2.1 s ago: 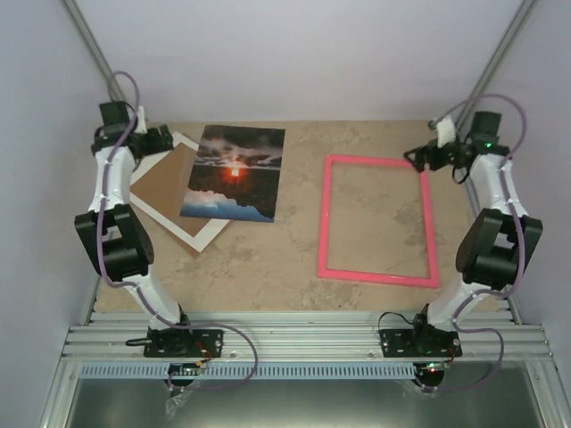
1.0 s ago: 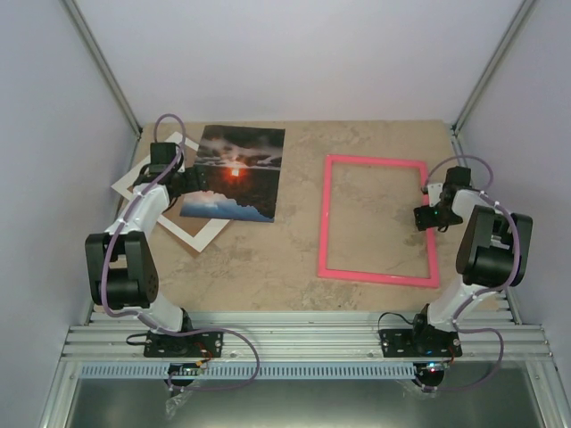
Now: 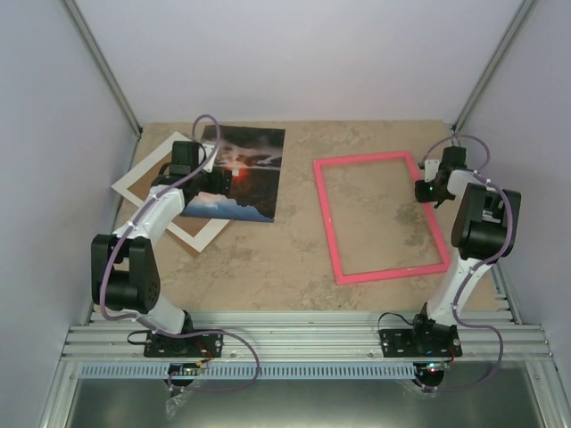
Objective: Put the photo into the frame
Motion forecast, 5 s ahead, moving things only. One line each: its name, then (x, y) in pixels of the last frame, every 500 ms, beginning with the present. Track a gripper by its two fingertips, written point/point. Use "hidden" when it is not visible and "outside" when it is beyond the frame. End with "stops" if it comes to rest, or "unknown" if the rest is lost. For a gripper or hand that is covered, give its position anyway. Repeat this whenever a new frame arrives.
pink picture frame: (379, 217) (362, 220) (347, 230) (344, 227) (349, 210) (357, 145) (341, 138) (340, 141) (342, 144) (355, 154) (365, 194)
robot's left gripper: (202, 171)/(232, 178) (254, 177)/(264, 210) (293, 204)/(282, 236) (296, 223)/(293, 228) (299, 203)/(297, 209) (282, 155)/(283, 163) (277, 151)/(279, 157) (281, 156)/(283, 162) (283, 156)/(285, 161) (258, 114)/(278, 127) (247, 131)/(270, 133)
robot's right gripper: (416, 195)/(423, 194) (392, 197)/(397, 197) (373, 201)/(378, 200) (367, 205)/(371, 204) (395, 151)/(415, 144) (457, 118)/(488, 107) (415, 110)/(450, 74) (381, 92)/(402, 64) (382, 85)/(388, 77) (418, 107)/(426, 102) (428, 187)/(435, 187)

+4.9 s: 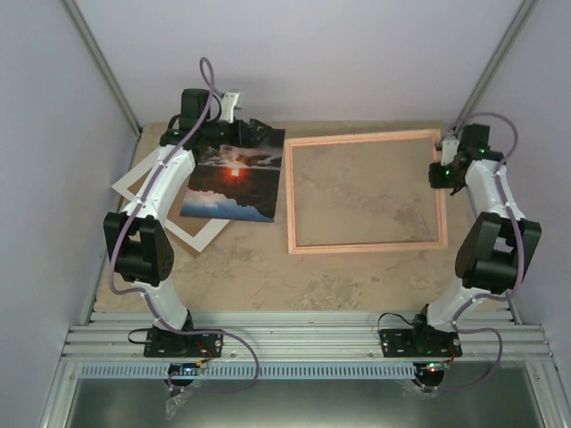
pink picture frame: (366, 192) (360, 210) (362, 206) (357, 211) stops
robot's left gripper: (248, 126)/(271, 129) (241, 151)/(265, 151) (231, 168)/(255, 165) (208, 172)/(231, 163) (167, 186)/(188, 171) (151, 227)/(168, 210) (158, 231)/(173, 214) (163, 228)/(174, 213) (165, 226)/(176, 212) (171, 219)/(181, 207) (179, 220)/(188, 207)
robot's right gripper: (431, 180)/(438, 179) (422, 209)/(428, 210) (422, 203)/(428, 204) (412, 201)/(424, 202) (388, 175)/(411, 171) (285, 198)/(295, 183) (256, 216)/(264, 203) (256, 217)/(261, 207) (256, 215)/(260, 208) (255, 213)/(258, 208) (253, 213)/(255, 209)

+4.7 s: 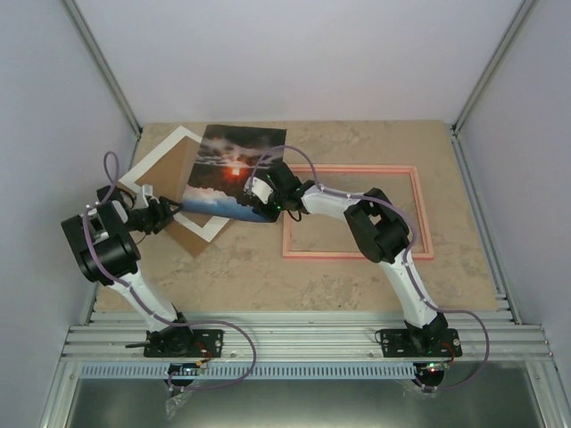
robot's left gripper: (174, 218)/(183, 207) (181, 220)/(191, 207) (185, 219)/(196, 210) (189, 222)/(196, 215) (188, 221)/(194, 214) (186, 221)/(191, 214) (180, 215)/(191, 203) (185, 217)/(198, 206) (182, 213)/(196, 202) (175, 204)/(191, 195) (173, 211)/(187, 199)
robot's right gripper: (254, 213)/(256, 208) (251, 215)/(253, 211) (249, 216)/(251, 211) (246, 219)/(249, 213) (247, 235)/(252, 220) (227, 233)/(229, 218) (247, 221)/(251, 208) (269, 239)/(269, 224) (258, 226)/(257, 215) (252, 210)/(252, 210) (259, 231)/(258, 212)

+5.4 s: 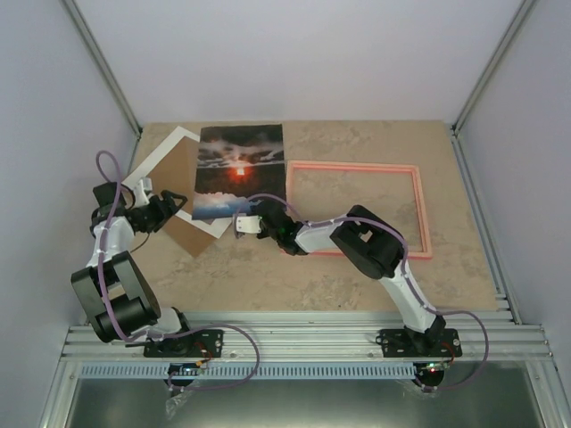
sunset photo: (240, 171) (238, 170) (234, 176) (233, 180) (232, 185) (223, 188) (215, 190) (211, 192) stops
clear plastic sheet: (235, 171) (233, 170) (229, 173) (227, 178) (223, 183) (213, 182) (203, 181) (170, 168) (131, 151) (149, 147) (241, 170)
robot's left gripper: (172, 212)/(186, 198) (174, 215)/(185, 200) (182, 216)/(188, 206) (178, 219)/(184, 204) (177, 214)/(181, 201) (179, 200)/(181, 194) (172, 184)/(172, 184) (139, 163)/(139, 163) (98, 116)/(98, 116) (160, 101)/(160, 101) (241, 147)/(241, 147)
robot's right gripper: (253, 213)/(253, 207) (250, 207)/(250, 207) (245, 214)/(245, 214) (248, 217)/(248, 217) (248, 224)/(248, 223) (247, 226)/(247, 226) (243, 239)/(244, 228) (232, 247)/(232, 220) (233, 216)/(237, 186) (266, 167)/(275, 139) (318, 139)/(329, 104)

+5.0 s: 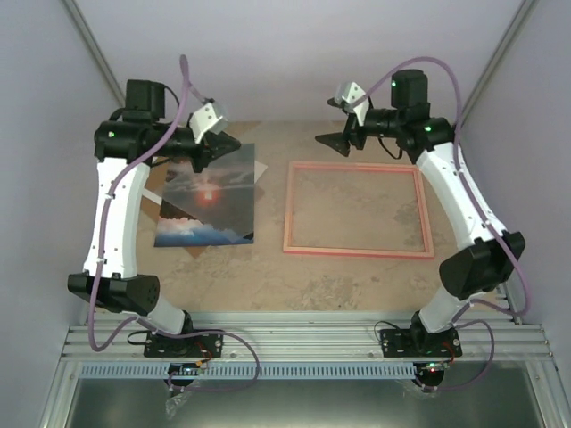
clear plastic sheet: (239, 169) (269, 174) (293, 183) (325, 189) (338, 201) (345, 205) (350, 207) (352, 208) stops
robot's left gripper: (238, 145)/(238, 145) (254, 153)/(254, 153) (252, 144)/(259, 156) (244, 137)/(263, 146) (255, 182)/(271, 183) (262, 190)/(277, 191) (270, 200)/(283, 200) (273, 204)/(287, 205) (273, 202)/(288, 203) stops
robot's right gripper: (317, 138)/(328, 103) (328, 154)/(330, 146) (335, 169)/(335, 169) (369, 180)/(369, 180) (383, 188)/(383, 188) (391, 188)/(391, 188) (395, 188)/(395, 188) (396, 187)/(396, 187) stops

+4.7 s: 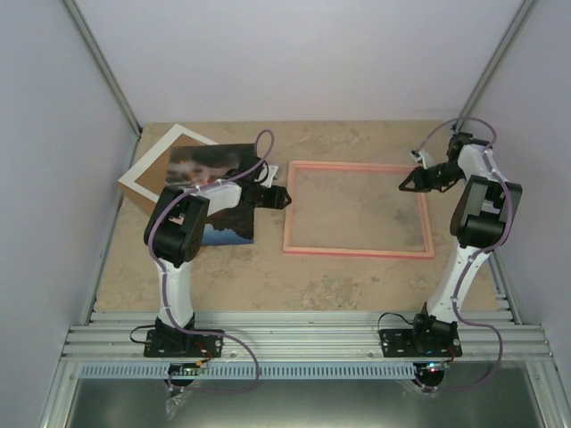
robot's left gripper: (276, 200)/(291, 202) (276, 200)/(291, 201) (276, 199)/(292, 200) (276, 198)/(293, 200) (275, 196)/(294, 199) (273, 195)/(294, 198) (273, 194)/(294, 198) (274, 194)/(292, 198) (272, 193)/(296, 200) (268, 205)/(291, 215) (268, 205)/(290, 217)

